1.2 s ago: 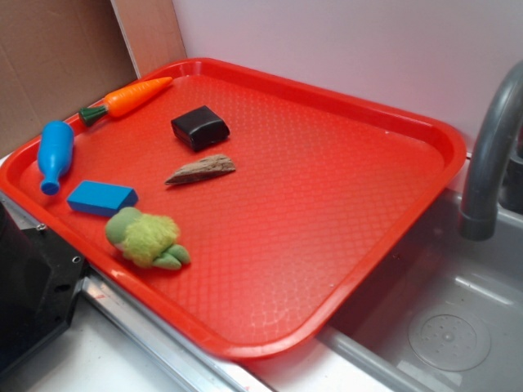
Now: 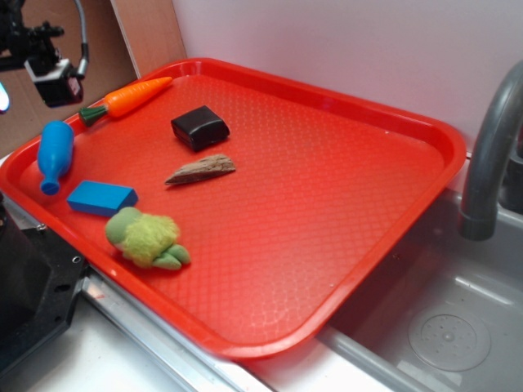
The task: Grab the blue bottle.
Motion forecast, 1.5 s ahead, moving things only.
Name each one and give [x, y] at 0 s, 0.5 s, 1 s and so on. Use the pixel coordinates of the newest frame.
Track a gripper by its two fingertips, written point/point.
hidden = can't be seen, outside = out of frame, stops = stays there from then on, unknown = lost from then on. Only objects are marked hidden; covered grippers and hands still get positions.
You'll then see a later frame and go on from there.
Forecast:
blue bottle: [56, 155] [58, 156] [72, 161] [43, 143]
robot's right gripper: [6, 109]/[67, 102] [29, 143]/[84, 140] [62, 162]/[112, 162] [54, 116]/[89, 120]

